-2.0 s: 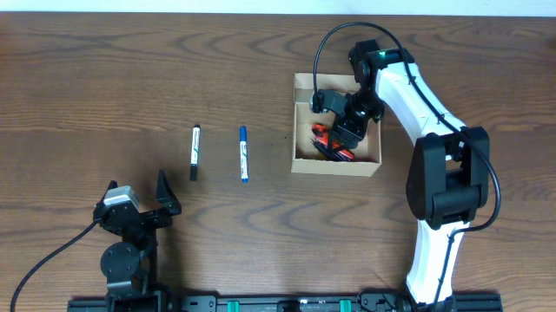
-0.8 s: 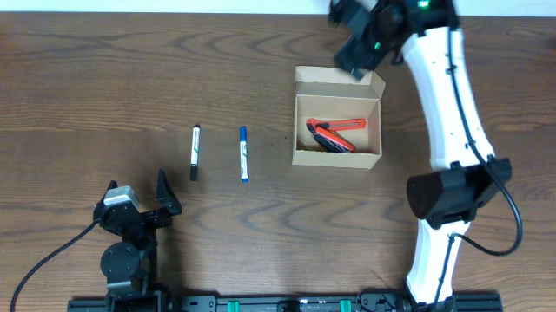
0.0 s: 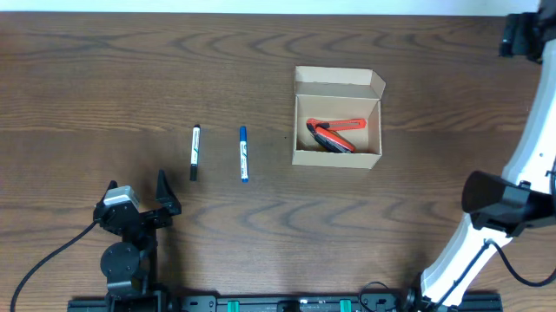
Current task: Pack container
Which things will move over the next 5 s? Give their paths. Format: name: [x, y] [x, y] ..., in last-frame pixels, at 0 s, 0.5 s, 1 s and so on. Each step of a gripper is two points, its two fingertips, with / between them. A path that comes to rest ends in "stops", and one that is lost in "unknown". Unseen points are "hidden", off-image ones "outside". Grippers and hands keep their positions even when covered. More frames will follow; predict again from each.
robot's left gripper: [116, 183]/[160, 173] [117, 183]/[161, 173] [127, 176]/[175, 176] [116, 87]/[171, 98] [167, 107]/[209, 115] [152, 113]/[194, 111] [170, 141]/[209, 138] [177, 143]/[214, 141] [174, 154]/[211, 152] [174, 158]/[211, 156] [175, 166]/[211, 165]
robot's right gripper: [531, 43]/outside [544, 56]/outside stops

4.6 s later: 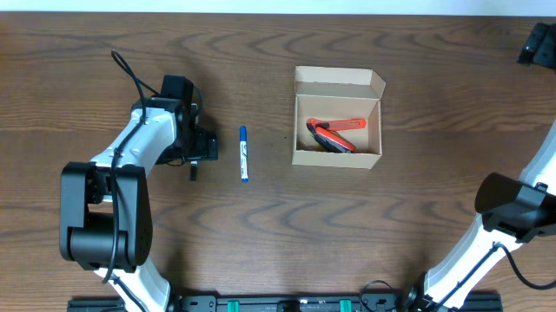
black-capped white marker: [195, 153] [195, 153] [195, 153] [195, 153] [195, 153] [195, 153] [195, 153] [223, 107] [285, 86] [313, 96] [329, 107]
robot's left gripper: [174, 158]/[211, 156] [175, 167]/[211, 165] [175, 164]/[212, 163] [175, 163]/[212, 161] [176, 159]/[212, 157] [182, 157]/[205, 156] [194, 156]/[195, 156] [225, 106]/[227, 106] [288, 86]/[289, 87] [321, 100]/[322, 101] [331, 101]/[332, 102]

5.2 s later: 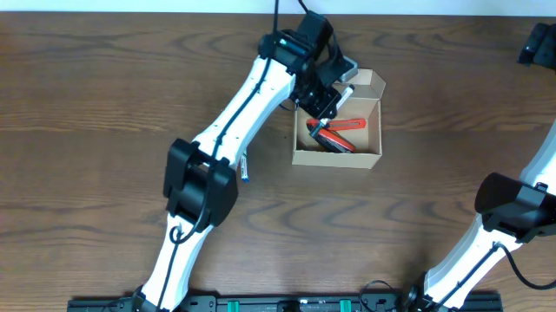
black-capped white marker: [332, 111] [330, 122] [326, 130] [333, 136] [338, 139] hidden hidden hidden hidden hidden hidden
robot's left gripper: [332, 113]/[333, 114] [330, 125]/[331, 125] [325, 129]/[328, 132] [322, 125]/[333, 133] [312, 58]/[345, 80] [225, 30]/[274, 40] [215, 34]/[264, 41] [196, 82]/[238, 85] [185, 106]/[232, 108] [211, 127]/[252, 127] [219, 140]/[257, 138]

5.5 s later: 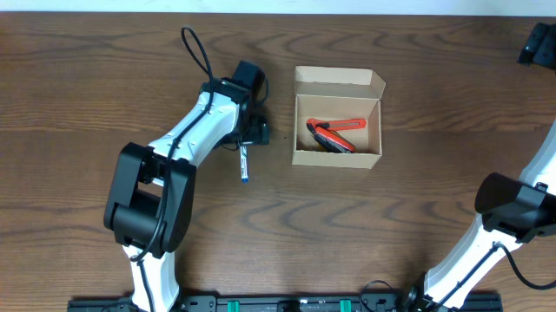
blue-capped white marker: [244, 154] [244, 154] [244, 154] [242, 154] [248, 115] [285, 68] [333, 73] [340, 107] [337, 124] [333, 124] [328, 122]
robot's left gripper: [220, 144]/[257, 141] [220, 155]/[256, 153] [222, 156]/[258, 154] [239, 156]/[241, 155] [241, 143]/[242, 143] [277, 44]/[279, 45] [346, 66]/[347, 67] [338, 115]/[339, 115] [337, 128]/[338, 129] [332, 120]/[333, 120] [329, 121]/[330, 122]

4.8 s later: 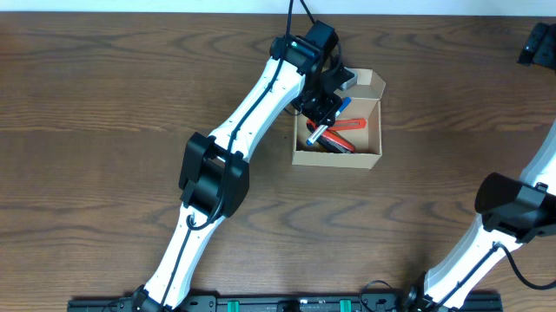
blue-capped white marker: [328, 121] [328, 122] [322, 133] [323, 150] stops
robot's left gripper: [329, 120]/[330, 121] [329, 121]/[330, 122] [322, 126]/[330, 132] [321, 119]/[339, 132] [325, 57]/[350, 75] [208, 3]/[255, 13] [127, 5]/[177, 6] [198, 61]/[231, 55] [224, 58]/[256, 51] [233, 57]/[234, 57] [256, 82]/[257, 82]
robot's right gripper: [541, 56]/outside [541, 56]/outside [541, 56]/outside [541, 56]/outside [541, 56]/outside [541, 55]/outside [525, 32]/outside [465, 56]/[500, 79] [444, 62]/[470, 84] [440, 86]/[440, 86] [406, 81]/[406, 81]

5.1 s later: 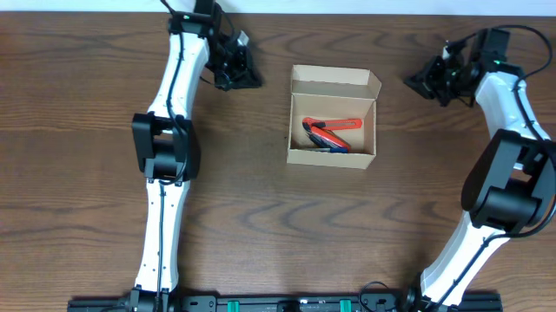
cardboard box with hinged lid: [333, 117] [333, 117] [333, 117] [333, 116] [333, 116] [333, 114] [333, 112] [333, 110] [333, 108] [334, 102] [334, 98]
robot's left gripper: [261, 85]/[262, 84] [268, 85]/[269, 85] [270, 85]/[270, 84] [272, 85]/[273, 84] [275, 85]/[276, 85] [279, 82]/[279, 81] [282, 79]/[283, 78] [280, 88]/[280, 88] [288, 84]/[289, 84] [292, 72]/[293, 71] [294, 60]/[295, 60]
robot's right gripper: [400, 79]/[400, 79] [385, 91]/[385, 91] [374, 88]/[374, 88] [367, 89]/[367, 89] [361, 88]/[361, 88] [358, 86]/[358, 86] [358, 82]/[358, 82] [357, 82]/[357, 82] [357, 81]/[357, 81] [357, 75]/[357, 75] [359, 61]/[359, 61]

